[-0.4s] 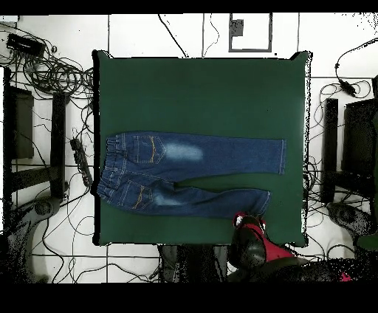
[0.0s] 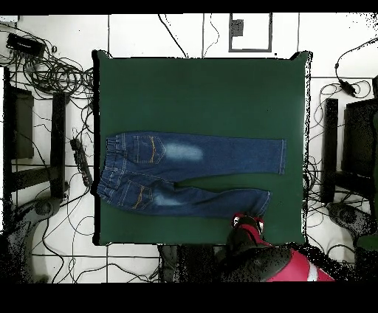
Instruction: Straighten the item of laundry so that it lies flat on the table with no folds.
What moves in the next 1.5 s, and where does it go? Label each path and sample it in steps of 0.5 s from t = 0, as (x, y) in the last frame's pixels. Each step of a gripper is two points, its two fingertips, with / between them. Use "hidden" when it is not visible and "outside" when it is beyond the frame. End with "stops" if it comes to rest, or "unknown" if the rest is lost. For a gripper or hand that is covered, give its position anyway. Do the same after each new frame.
robot gripper: (245, 217)/(250, 217) (249, 218)/(254, 218) (256, 217)/(261, 217) (262, 214)/(267, 214)

